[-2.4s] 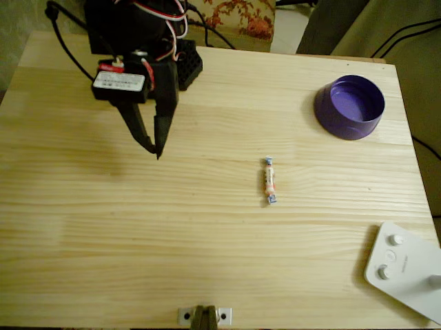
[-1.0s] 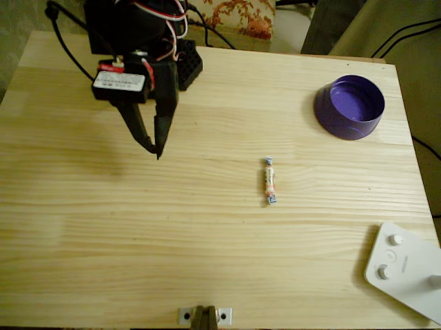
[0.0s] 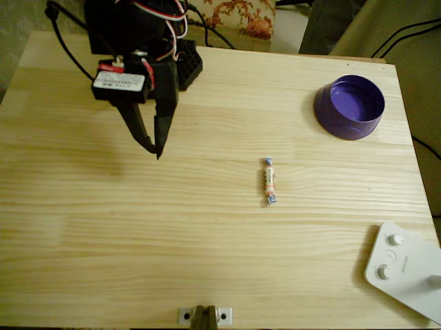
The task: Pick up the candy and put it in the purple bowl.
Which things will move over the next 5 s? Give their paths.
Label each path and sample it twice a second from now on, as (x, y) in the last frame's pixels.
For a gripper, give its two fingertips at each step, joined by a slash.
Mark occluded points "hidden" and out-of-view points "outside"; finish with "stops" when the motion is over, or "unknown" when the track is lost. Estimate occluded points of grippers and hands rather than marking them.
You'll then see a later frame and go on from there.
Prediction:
gripper: (149, 158)/(149, 158) (150, 158)/(150, 158) (150, 159)/(150, 159) (152, 156)/(152, 156) (168, 138)/(168, 138) (233, 121)/(233, 121) (268, 150)/(268, 150) (275, 162)/(275, 162) (275, 167)/(312, 165) (290, 168)/(329, 166) (278, 177)/(316, 177)

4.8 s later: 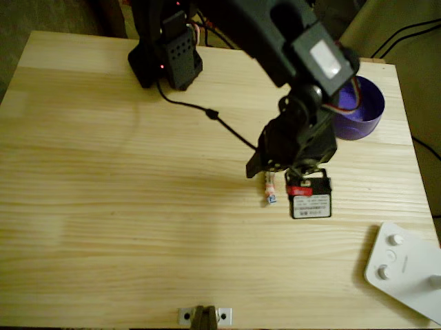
wrapped candy: (270, 180) (270, 180) (270, 180) (271, 181) (271, 182) (284, 161) (304, 126) (316, 105) hidden (412, 10) (400, 40)
gripper: (278, 174)/(315, 174) (276, 178)/(311, 180) (273, 179)/(300, 182) (271, 183)/(287, 184) (261, 185)/(268, 185) (249, 194)/(256, 195) (264, 174)/(275, 174) (346, 65)/(358, 56) outside (428, 14)/(430, 5) (407, 57)/(408, 50)

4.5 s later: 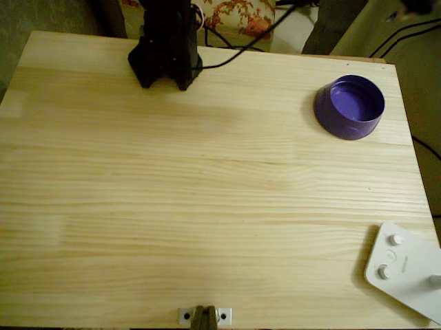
wrapped candy: (412, 10) (400, 40) (387, 70) (360, 99) (346, 110) (345, 110) (345, 110) hidden (345, 110) stops
gripper: (428, 14)/(430, 5) (407, 57)/(408, 50) (388, 80)/(388, 74) (383, 88)/(383, 78) (380, 89)/(380, 72) (404, 84)/(404, 84) (387, 122)/(387, 122) (204, 137)/(204, 137) (141, 143)/(141, 143) (145, 153)/(145, 153) (147, 162)/(147, 162)

